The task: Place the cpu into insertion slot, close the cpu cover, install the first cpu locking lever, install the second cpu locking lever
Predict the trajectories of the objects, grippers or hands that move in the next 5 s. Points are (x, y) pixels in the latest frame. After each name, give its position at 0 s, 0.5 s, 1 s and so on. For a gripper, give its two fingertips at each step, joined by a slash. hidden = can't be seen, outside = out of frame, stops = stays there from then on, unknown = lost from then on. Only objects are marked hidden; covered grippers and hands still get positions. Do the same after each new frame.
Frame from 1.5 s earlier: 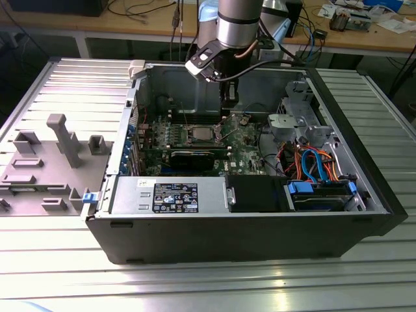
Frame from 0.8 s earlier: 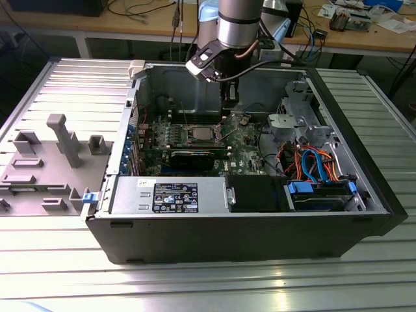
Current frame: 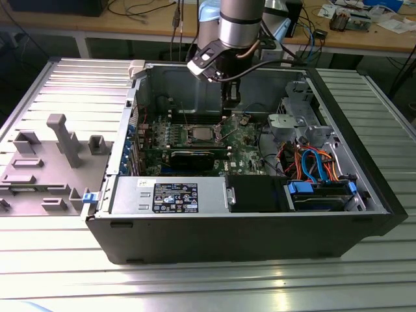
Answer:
gripper: (226, 115)/(226, 115) (226, 115)/(226, 115) (227, 115)/(226, 115) (227, 115)/(227, 115) (228, 115)/(227, 115) (228, 115)/(228, 115) (229, 115)/(229, 115) (230, 115)/(230, 115) (233, 115)/(233, 115) stops

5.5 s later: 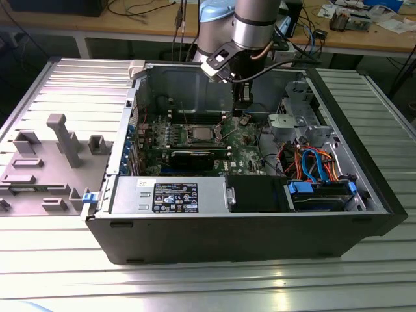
gripper: (236, 116)/(236, 115) (237, 116)/(237, 115) (239, 116)/(239, 115) (241, 116)/(241, 115) (242, 116)/(242, 116) (244, 118)/(244, 118) (245, 121)/(245, 121) (244, 123)/(244, 122) (242, 122)/(242, 122) stops

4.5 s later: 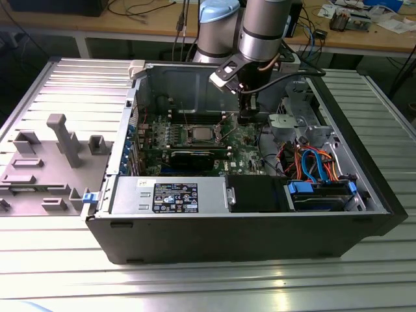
gripper: (242, 123)/(242, 122) (240, 122)/(240, 122) (240, 122)/(240, 122) (235, 122)/(235, 122) (234, 122)/(234, 122) stops

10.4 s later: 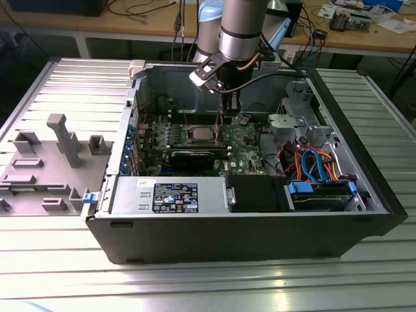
metal CPU socket cover: (218, 123) (218, 123) (218, 123) (218, 123) (210, 129) (203, 133) stops
gripper: (226, 122)/(226, 122) (225, 122)/(225, 122) (225, 122)/(225, 122) (225, 122)/(225, 122) (224, 122)/(224, 122) (224, 122)/(224, 122) (223, 122)/(223, 122) (220, 123)/(220, 123) (213, 124)/(213, 124) (209, 125)/(209, 125) (203, 126)/(203, 126)

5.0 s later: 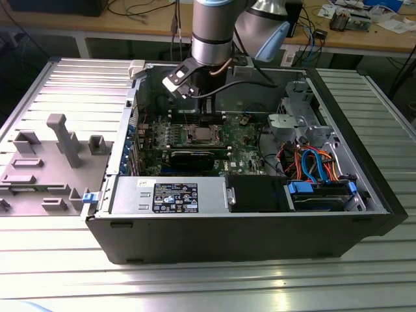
gripper: (203, 126)/(203, 126) (199, 128)/(199, 128) (195, 130)/(195, 130) (194, 131)/(194, 131) (194, 133)/(194, 132) (194, 133)/(194, 133) (193, 134)/(193, 134) (193, 133)/(193, 133) (199, 133)/(199, 133) stops

